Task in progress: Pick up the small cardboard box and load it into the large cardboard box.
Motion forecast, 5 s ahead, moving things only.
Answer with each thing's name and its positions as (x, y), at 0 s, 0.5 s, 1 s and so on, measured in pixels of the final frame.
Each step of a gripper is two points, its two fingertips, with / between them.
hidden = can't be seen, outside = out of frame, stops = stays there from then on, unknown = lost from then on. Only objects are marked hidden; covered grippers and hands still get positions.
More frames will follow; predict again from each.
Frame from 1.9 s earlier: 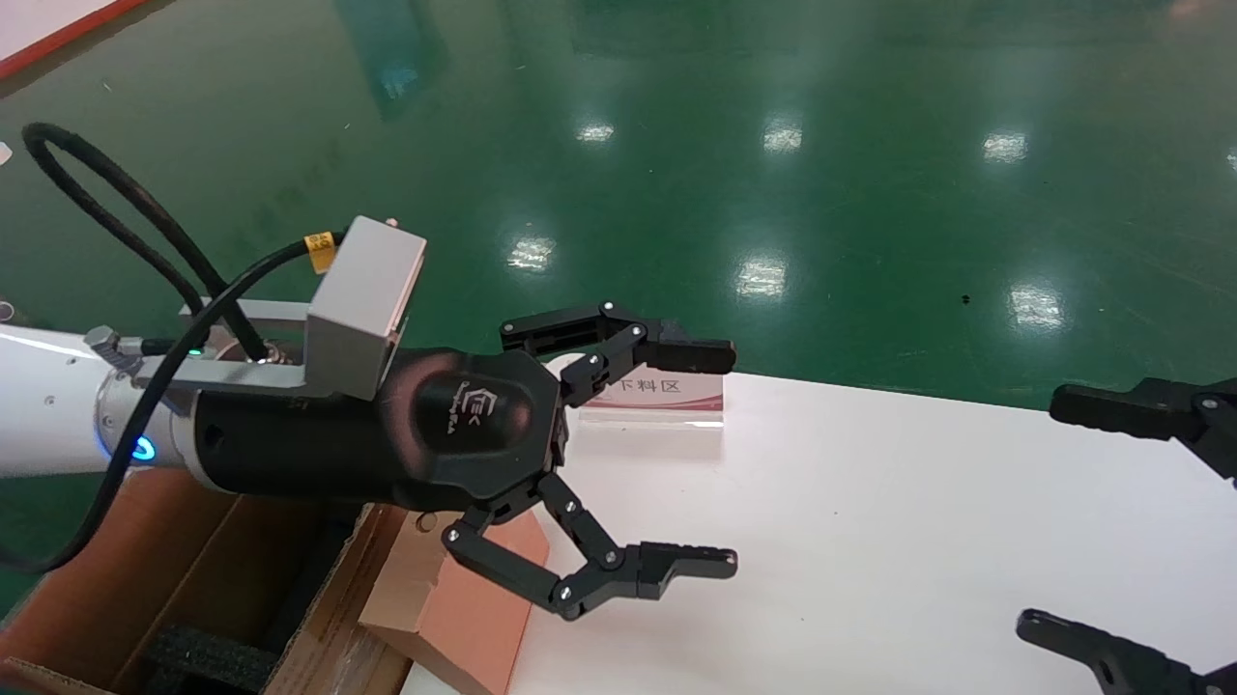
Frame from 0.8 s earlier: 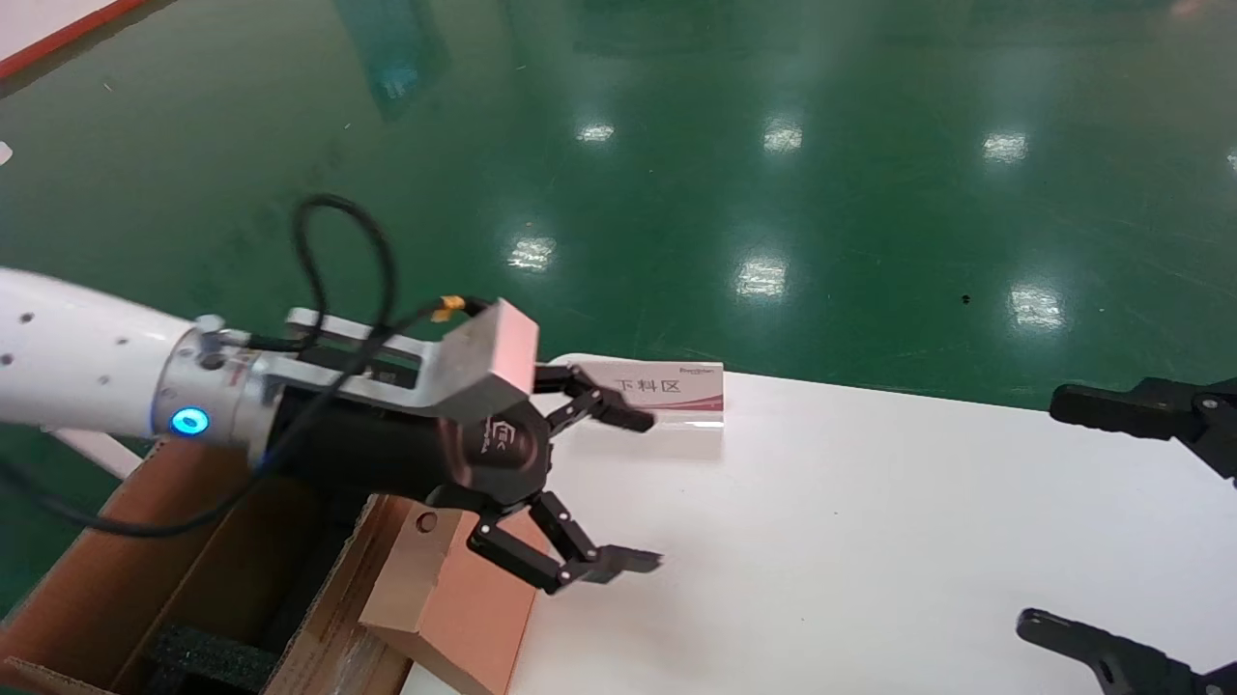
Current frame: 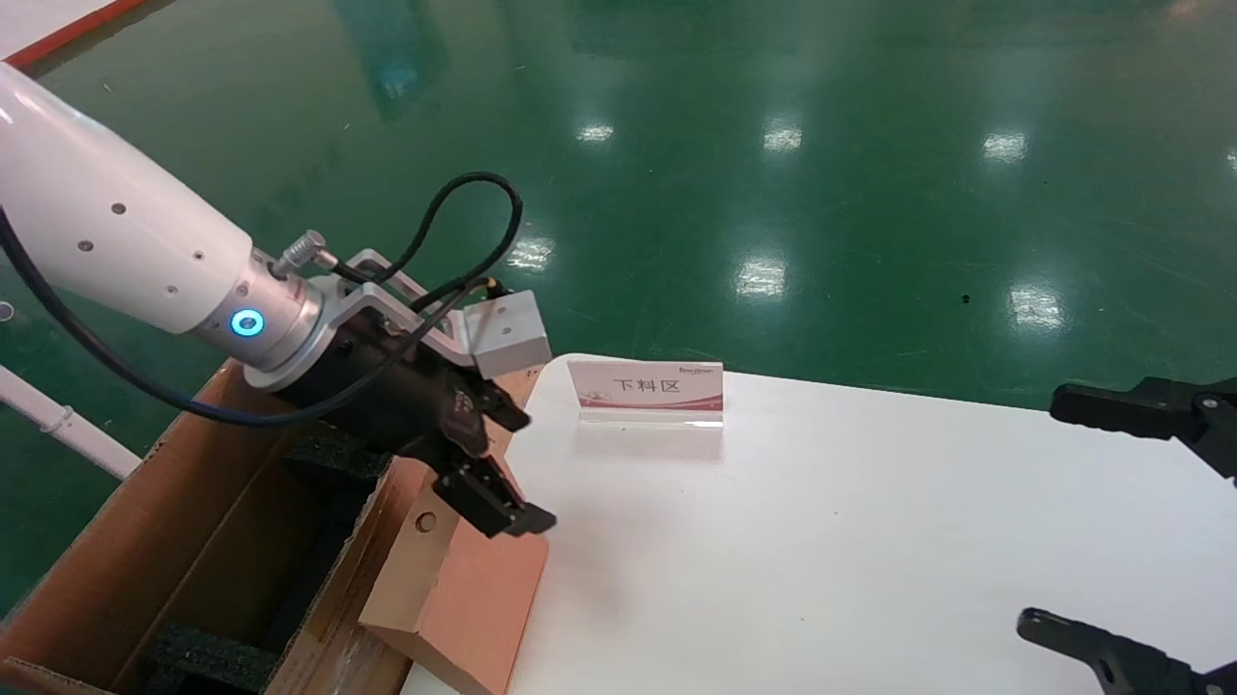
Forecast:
small cardboard box: (454, 568) (454, 568) (454, 568) (460, 552) (464, 539) (460, 541) (459, 541) (455, 541) (452, 544) (448, 547) (443, 427)
robot's left gripper: (568, 513)/(557, 423) (515, 518)/(493, 435) (467, 552)/(439, 471) (483, 534)/(449, 459) (498, 512)/(463, 441) (488, 503)/(452, 433) (494, 523)/(459, 452) (492, 540)/(458, 470) (493, 541)/(459, 472) (492, 535)/(464, 479) (499, 488)/(485, 460)
robot's right gripper: outside outside outside outside outside outside outside outside outside outside (1207, 683)/(1219, 575)

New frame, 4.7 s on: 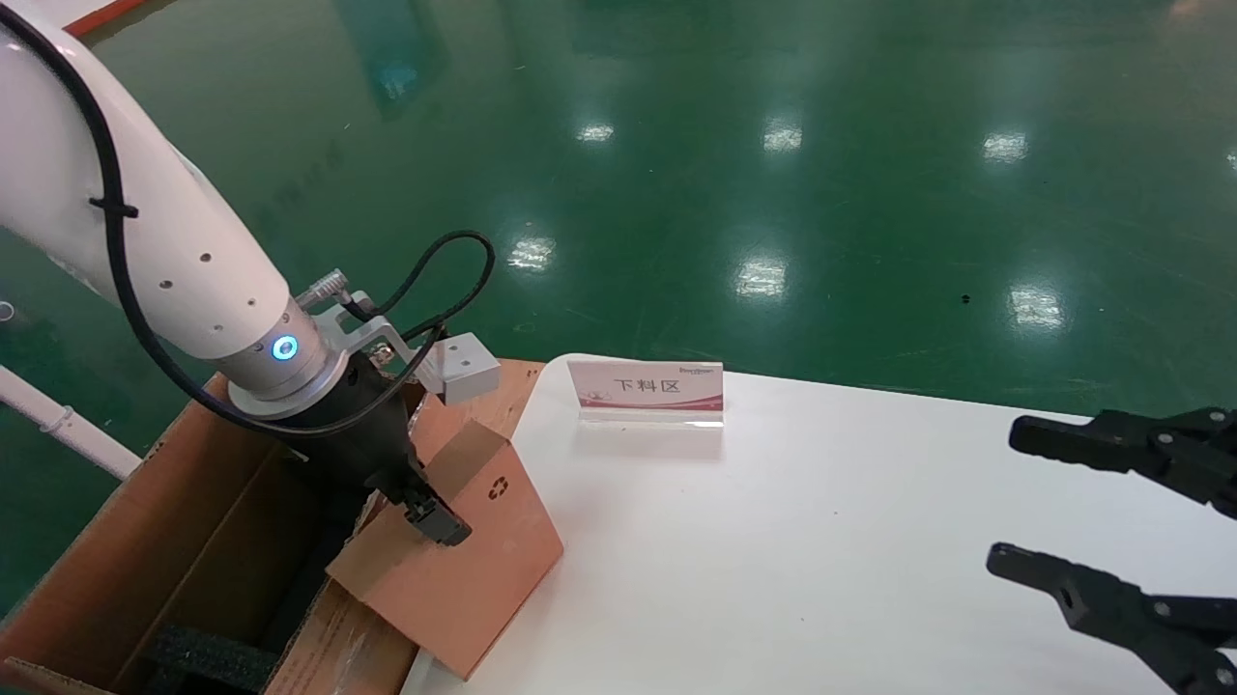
small cardboard box: (446, 548) (441, 346) (393, 196) (206, 277) (161, 417) (174, 475) (172, 499) (159, 507) (148, 496) (155, 503) (161, 513)
robot's left gripper: (491, 529)/(468, 484) (512, 407)/(499, 386) (407, 150)/(389, 129) (247, 249)/(231, 229) (200, 378)/(184, 361) (215, 430)/(199, 416) (214, 459)/(198, 446) (199, 461)/(183, 448) (188, 450)/(173, 438) (193, 453)/(181, 443) (192, 473)/(181, 464)
robot's right gripper: outside (1202, 658)/(1209, 592) (1200, 630)/(1202, 615) (1200, 633)/(1203, 612) (1204, 671)/(1214, 583) outside outside outside stops

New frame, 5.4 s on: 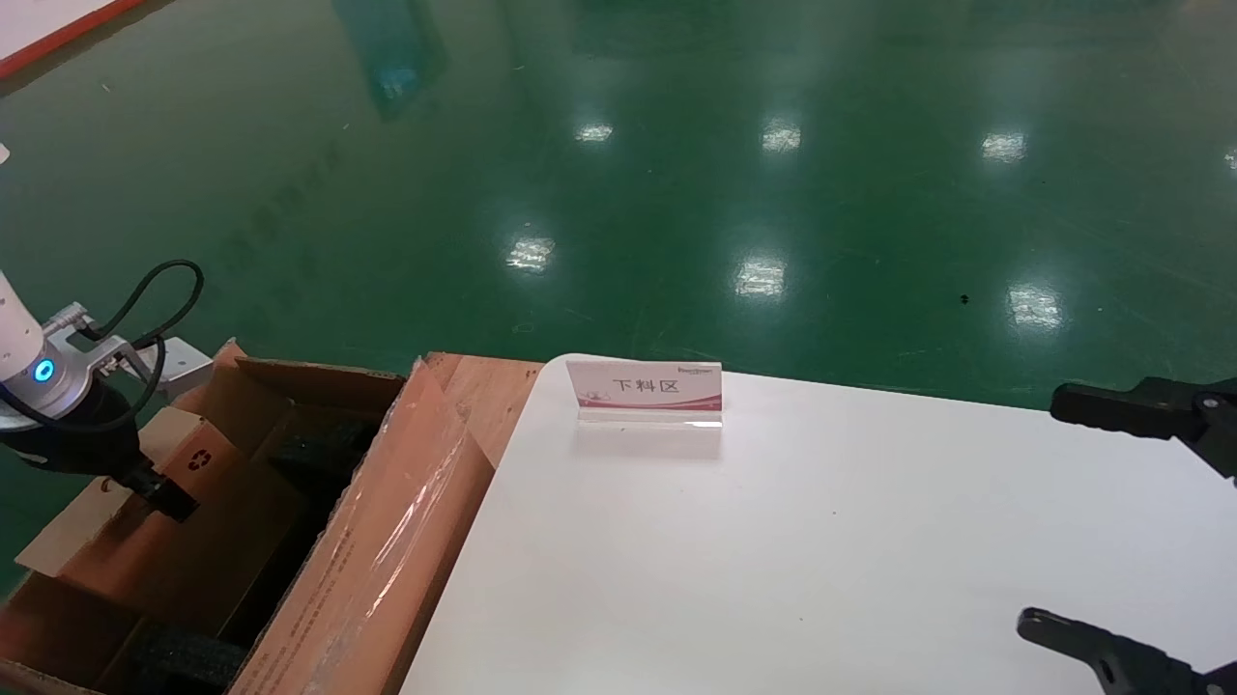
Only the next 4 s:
small cardboard box: (164, 527) (180, 532) (227, 560) (273, 589) stops
robot's left gripper: (192, 486)/(181, 477) (194, 490)/(175, 475) (208, 488)/(173, 456) (313, 381)/(268, 333) (442, 354)/(405, 294) (594, 425)/(571, 348) (711, 498)/(699, 389) (752, 548)/(750, 391) (708, 562)/(711, 370)

